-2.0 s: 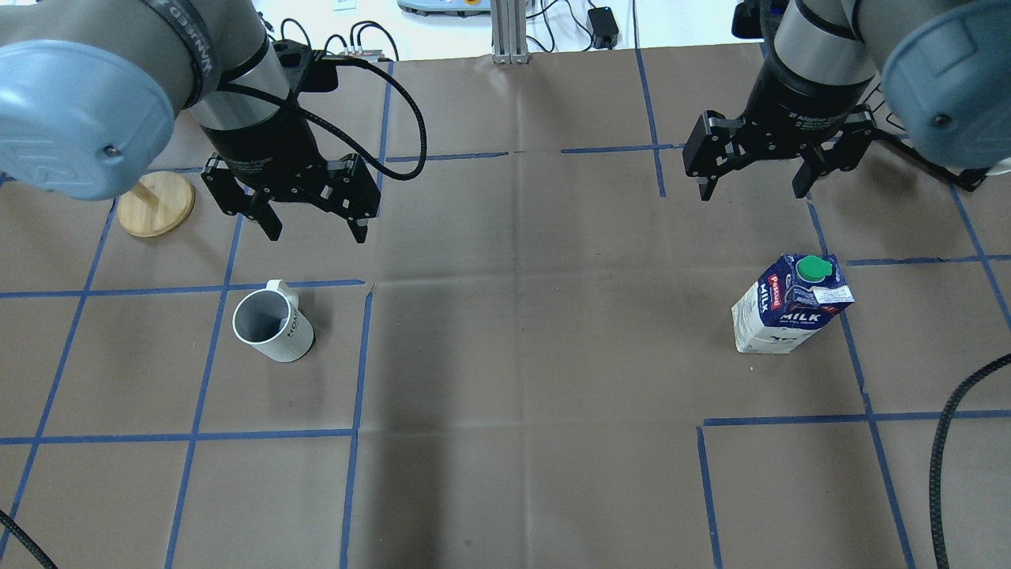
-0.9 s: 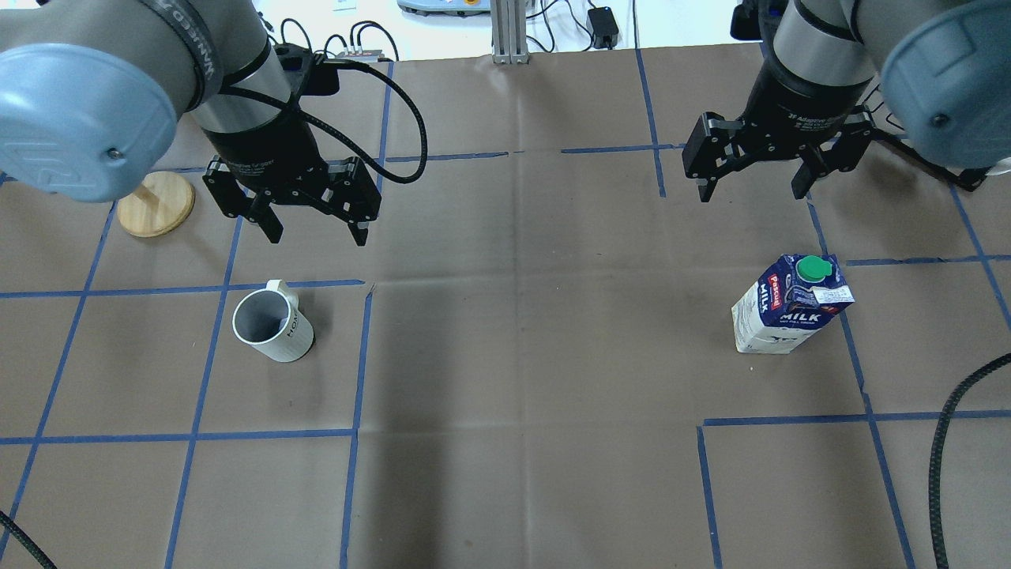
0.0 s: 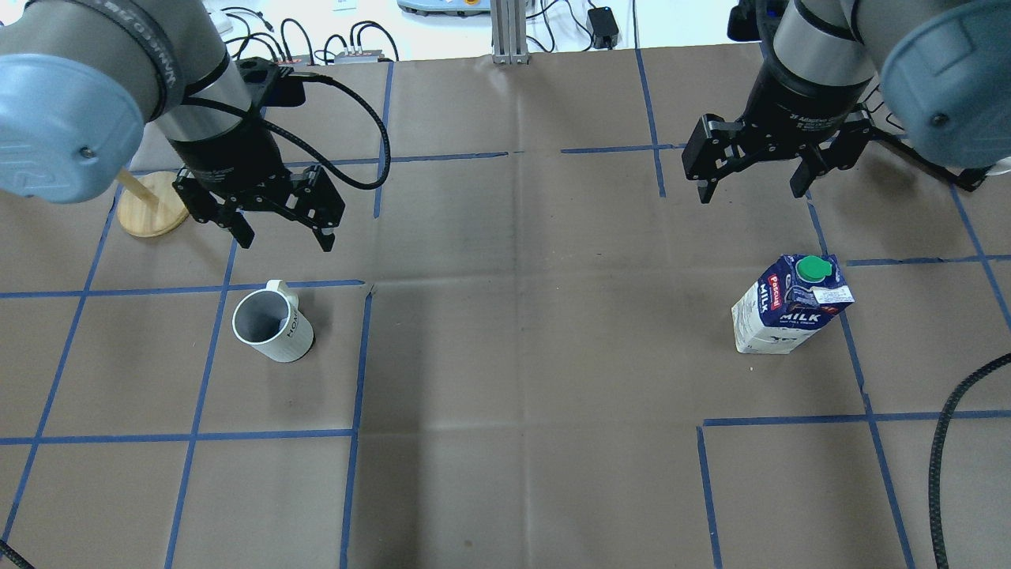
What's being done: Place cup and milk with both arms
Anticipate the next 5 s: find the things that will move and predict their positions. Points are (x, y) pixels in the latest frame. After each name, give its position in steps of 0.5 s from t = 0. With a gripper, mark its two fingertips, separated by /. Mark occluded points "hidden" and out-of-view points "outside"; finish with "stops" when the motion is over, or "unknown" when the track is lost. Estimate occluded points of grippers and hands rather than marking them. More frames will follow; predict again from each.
white mug: (273, 322) (273, 322) (273, 322) (273, 322) (273, 322) (273, 319) (275, 298) (328, 238) (436, 180) (479, 173) (485, 173)
robot's left gripper: (255, 242)/(329, 245) (227, 252)/(292, 252) (214, 279)/(272, 279) (208, 300)/(264, 300) (220, 310)/(266, 309) (234, 317)/(263, 315) (245, 307)/(247, 307) (289, 236)/(291, 236) (406, 175)/(408, 175) (457, 162)/(459, 163) (458, 166)/(460, 166)

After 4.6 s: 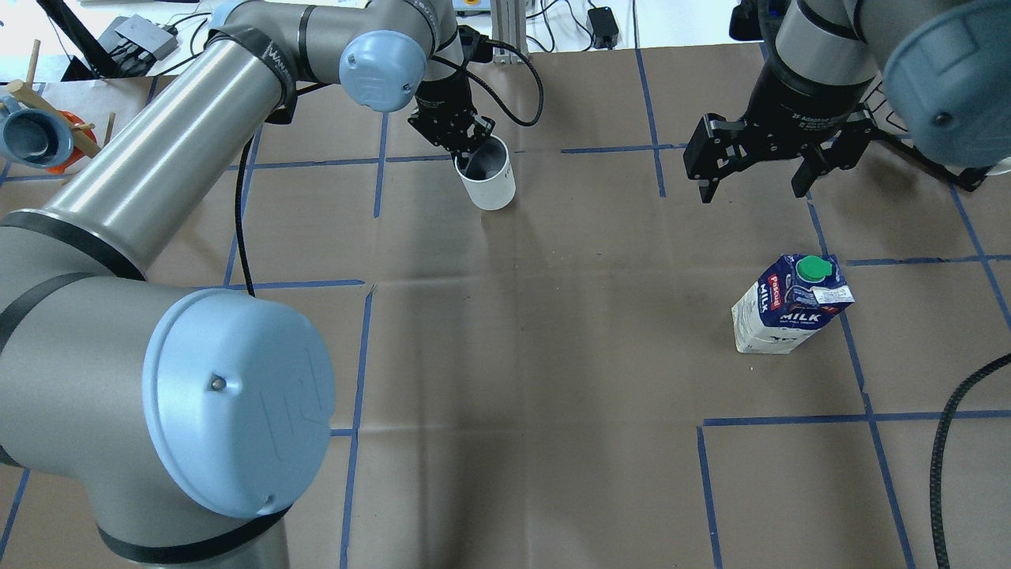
milk carton with green cap: (788, 305) (788, 305) (788, 305) (788, 305) (788, 305) (788, 305) (788, 305) (788, 305) (788, 303) (802, 272) (796, 231)
robot's left gripper: (458, 163)/(460, 163) (458, 166)/(460, 166) (447, 165)/(465, 169) (386, 136)/(443, 149) (289, 146)/(364, 158) (219, 248)/(302, 256) (216, 243)/(299, 252) (217, 253)/(299, 261) stops
robot's right gripper: (708, 195)/(793, 190) (715, 195)/(799, 188) (749, 191)/(831, 182) (806, 215)/(885, 206) (803, 240)/(880, 232) (786, 269)/(858, 262) (774, 282)/(844, 279) (772, 279)/(839, 277) (787, 276)/(820, 275) (802, 245)/(833, 244) (799, 198)/(830, 196)

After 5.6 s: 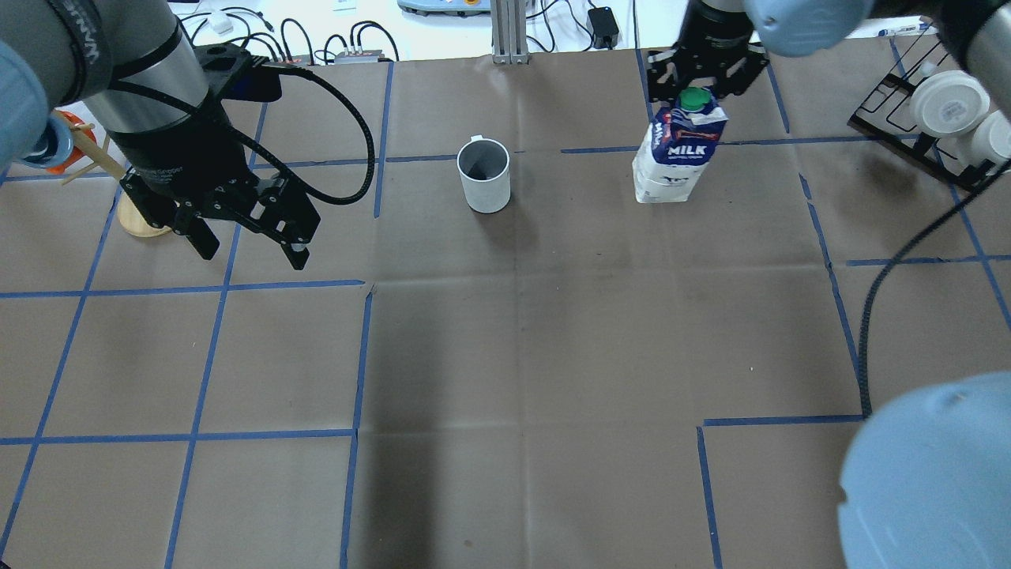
milk carton with green cap: (678, 149) (613, 153) (548, 158) stops
robot's right gripper: (675, 114)/(703, 112) (564, 101)/(590, 101) (543, 124)/(567, 124) (539, 125)/(563, 125) (535, 124)/(567, 124) (522, 99)/(582, 99) (554, 84)/(623, 77) (649, 105)/(726, 97) (705, 178)/(790, 176) (699, 196)/(785, 199) (696, 196)/(781, 197)

